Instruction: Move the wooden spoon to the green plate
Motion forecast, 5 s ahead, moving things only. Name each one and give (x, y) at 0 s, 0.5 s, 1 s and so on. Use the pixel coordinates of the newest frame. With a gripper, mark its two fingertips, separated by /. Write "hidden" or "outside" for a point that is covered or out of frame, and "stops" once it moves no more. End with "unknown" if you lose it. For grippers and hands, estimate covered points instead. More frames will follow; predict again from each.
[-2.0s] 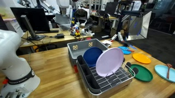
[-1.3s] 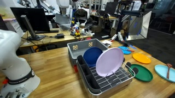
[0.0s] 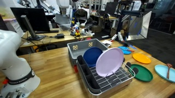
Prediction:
gripper: outside outside outside outside outside outside/(168, 69) outside/(164, 70) outside/(164, 70) outside/(164, 70) (174, 75)/(167, 72) (171, 74)/(170, 73)

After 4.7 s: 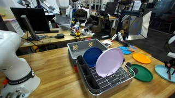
wooden spoon: (169, 71) (170, 69) (172, 67) (173, 64) (166, 63) (159, 62) (158, 63) (155, 62) (148, 60) (139, 59) (138, 64)
gripper: (173, 75)/(168, 73) (171, 74)/(170, 73) (173, 70)/(171, 70) (174, 65)/(172, 64) (164, 63)/(162, 63) (161, 63)/(159, 64) (160, 65)/(159, 66) (160, 65)/(159, 65) (149, 61)/(148, 62) (141, 61)/(141, 62) (140, 66)/(140, 67)

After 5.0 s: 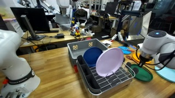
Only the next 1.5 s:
gripper: (140, 66)/(140, 67) (141, 68)/(141, 69) (141, 70)/(141, 71) (140, 67)/(139, 71)

